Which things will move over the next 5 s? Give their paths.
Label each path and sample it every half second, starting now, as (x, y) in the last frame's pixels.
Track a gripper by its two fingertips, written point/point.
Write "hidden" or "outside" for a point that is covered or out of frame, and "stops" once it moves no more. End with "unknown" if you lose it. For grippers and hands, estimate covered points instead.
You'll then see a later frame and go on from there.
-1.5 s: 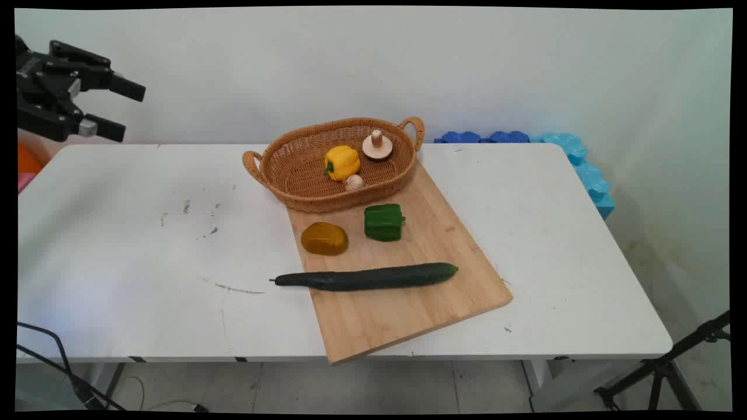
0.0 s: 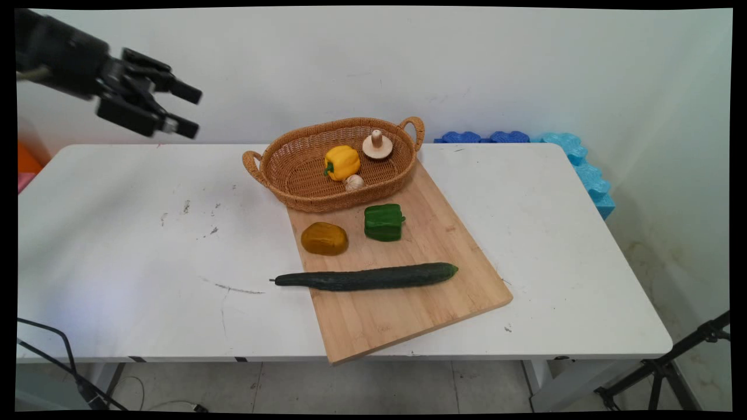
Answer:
brown bread loaf: (324, 239) (324, 239) (324, 239) (324, 239) (324, 239) (325, 241) (325, 244) (325, 235) (322, 204) (316, 171) (304, 154)
black robot gripper: (200, 97)/(196, 131) (242, 144)/(240, 181) (274, 181)/(272, 219) (300, 204)/(295, 244) (315, 213)/(309, 252) (325, 221)/(319, 255) (331, 229)/(328, 254) (331, 219)/(328, 242) (325, 186)/(326, 210) (318, 153)/(322, 175) (306, 138)/(312, 157)

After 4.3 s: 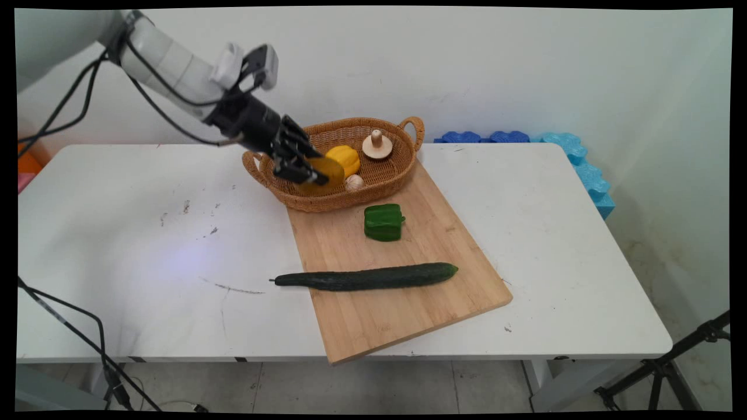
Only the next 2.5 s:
brown bread loaf: (320, 176) (308, 159) (299, 154) (295, 163) (296, 173) (305, 184)
black robot gripper: (322, 157)/(326, 181) (310, 143)/(315, 163) (300, 139)/(307, 157) (297, 149)/(304, 167) (296, 153)/(303, 174) (296, 152)/(302, 180)

